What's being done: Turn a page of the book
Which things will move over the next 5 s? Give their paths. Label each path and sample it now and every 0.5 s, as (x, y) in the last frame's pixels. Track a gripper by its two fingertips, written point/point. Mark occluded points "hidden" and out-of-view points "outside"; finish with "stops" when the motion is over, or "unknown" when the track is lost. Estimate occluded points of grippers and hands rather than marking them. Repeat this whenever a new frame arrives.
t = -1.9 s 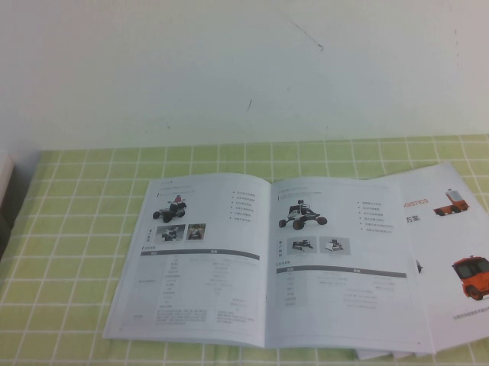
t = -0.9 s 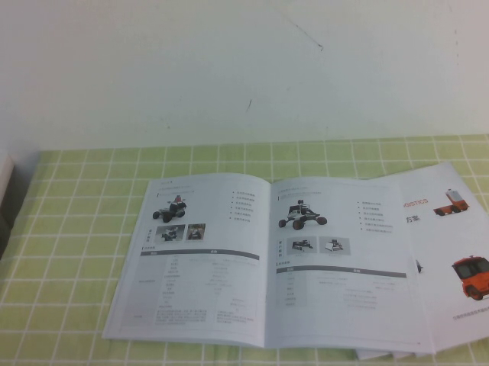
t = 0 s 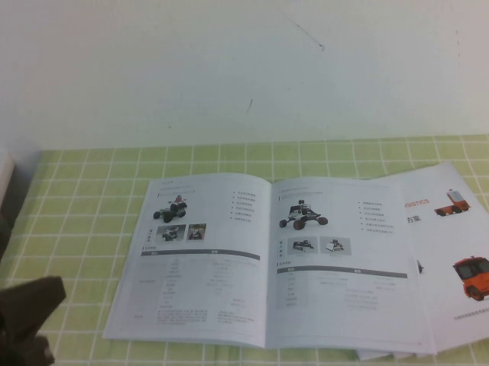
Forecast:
robot's left gripper: (46, 246)/(46, 246) (150, 185)/(150, 185) (176, 208)/(176, 208) (196, 223)/(196, 223) (238, 238)/(238, 238) (239, 253)/(239, 253) stops
robot's right gripper: outside outside outside outside (464, 284)/(464, 284) outside (485, 288)/(485, 288) (434, 305)/(458, 285) (390, 298)/(422, 288) (378, 304)/(410, 298) (369, 300)/(401, 297)

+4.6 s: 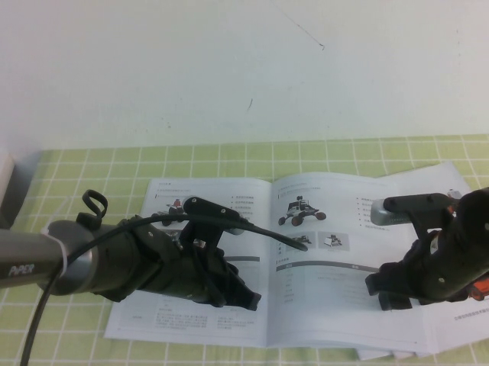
open white booklet: (269, 262) (269, 262) (269, 262) (267, 262) (258, 258) (250, 255) (248, 254) (260, 254) (258, 250) (244, 242) (244, 248)
robot's left gripper: (240, 254)/(240, 254) (240, 254)/(240, 254) (240, 254)/(240, 254) (240, 254)/(241, 254) (240, 254)/(241, 254) (240, 254)/(241, 254) (240, 254)/(241, 254) (240, 254)/(240, 254) (235, 236)/(235, 236) (228, 205)/(228, 205) (225, 192)/(225, 192)
robot's right gripper: (375, 303)/(407, 298) (371, 302)/(403, 300) (380, 306)/(413, 303) (374, 304)/(403, 304) (352, 302)/(379, 302) (319, 291)/(338, 293) (315, 278)/(334, 279) (295, 254)/(312, 255) (291, 245)/(306, 245) (285, 244)/(297, 244) (301, 243)/(308, 242)

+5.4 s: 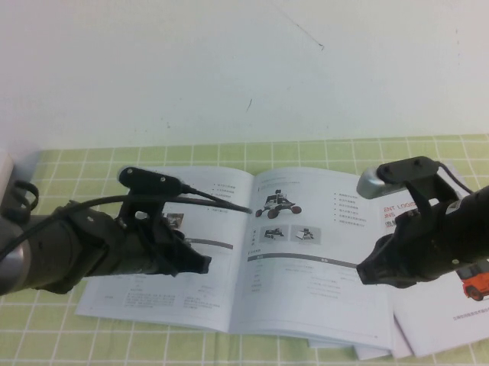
open white booklet: (244, 253) (247, 252) (262, 249) (280, 252) (276, 252) (275, 252) (275, 252) (275, 252) (275, 252) (275, 252) (271, 250)
robot's left gripper: (184, 212)/(184, 212) (175, 251)/(176, 251) (217, 260)/(218, 261) (247, 255)/(247, 256) (197, 189)/(197, 189) (108, 144)/(108, 144) (210, 211)/(210, 211) (258, 252)/(258, 252) stops
robot's right gripper: (367, 265)/(367, 265) (385, 279)/(385, 279) (388, 279)/(388, 279) (391, 277)/(391, 277) (411, 274)/(441, 265) (410, 268)/(434, 261) (405, 272)/(428, 267) (399, 265)/(422, 262) (409, 278)/(430, 275) (413, 279)/(434, 277) (407, 283)/(429, 282)

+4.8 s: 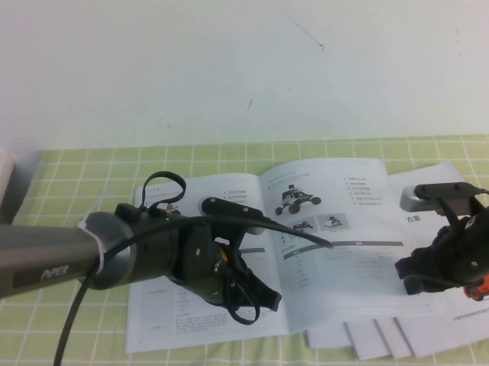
open white booklet: (275, 252) (264, 249) (243, 246) (241, 246) (241, 246) (241, 246) (244, 245) (247, 244) (250, 243) stops
robot's left gripper: (257, 255)/(258, 255) (257, 256)/(258, 256) (257, 256)/(258, 256) (241, 224)/(242, 224) (204, 229)/(204, 229) (211, 249)/(211, 249) (212, 249)/(212, 249) (214, 248)/(214, 248) stops
robot's right gripper: (411, 285)/(433, 283) (397, 281)/(418, 282) (369, 272)/(388, 275) (367, 276)/(385, 278) (367, 276)/(385, 278) (363, 275)/(381, 278) (346, 255)/(359, 256) (402, 266)/(403, 266) (399, 265)/(412, 262) (381, 264)/(405, 261) (373, 269)/(396, 267)

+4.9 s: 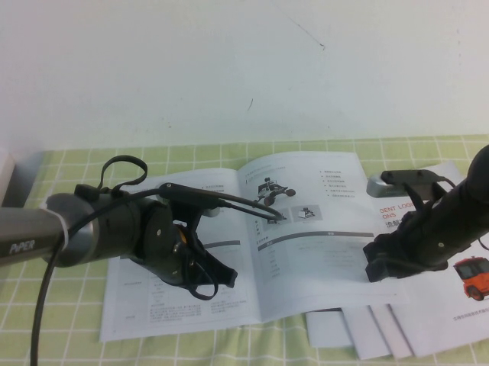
open white booklet: (251, 242) (251, 242) (251, 242) (239, 237) (238, 237) (244, 239) (250, 241) stops
robot's right gripper: (373, 271)/(396, 269) (377, 266)/(397, 263) (382, 270)/(402, 265) (343, 262)/(365, 263) (331, 252)/(352, 255) (346, 234)/(361, 234) (391, 248)/(392, 248) (383, 258)/(398, 255) (404, 222)/(405, 222) (375, 235)/(397, 232) (372, 247)/(394, 243)

